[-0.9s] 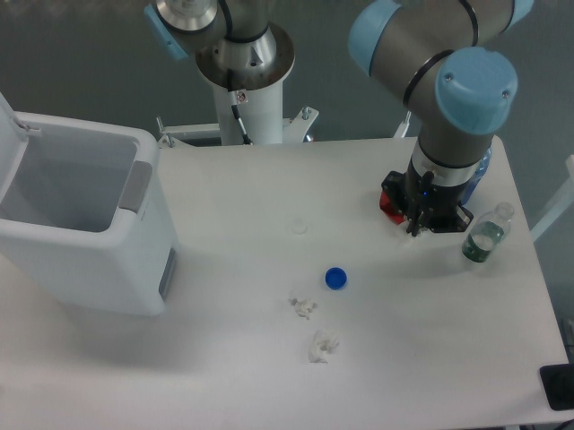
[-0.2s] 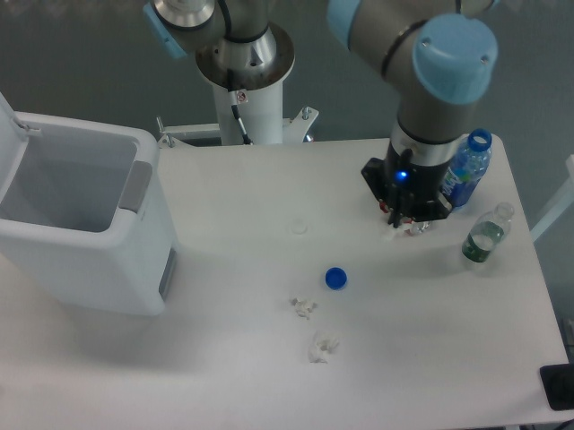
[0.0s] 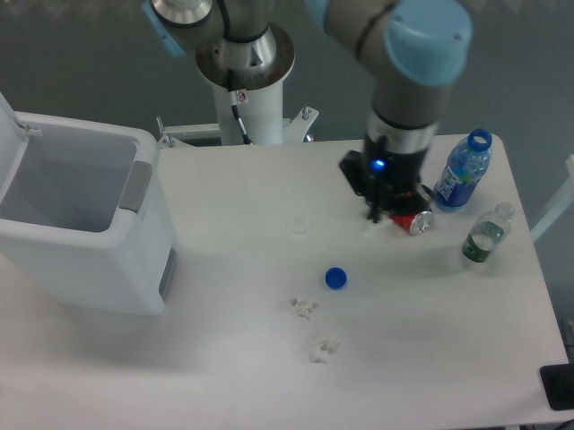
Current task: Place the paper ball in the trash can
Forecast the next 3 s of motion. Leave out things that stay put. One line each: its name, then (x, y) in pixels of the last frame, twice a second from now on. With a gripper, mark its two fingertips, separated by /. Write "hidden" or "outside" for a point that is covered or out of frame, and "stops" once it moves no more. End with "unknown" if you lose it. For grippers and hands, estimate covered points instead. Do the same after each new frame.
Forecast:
small white paper ball: (370, 226) (302, 204) hidden hidden hidden hidden hidden
gripper: (381, 218)/(376, 216) (271, 192)/(267, 190) (143, 172)/(139, 169) (79, 164)/(62, 146) (91, 165)/(47, 122) (242, 175)/(184, 149) (409, 231)/(353, 211)

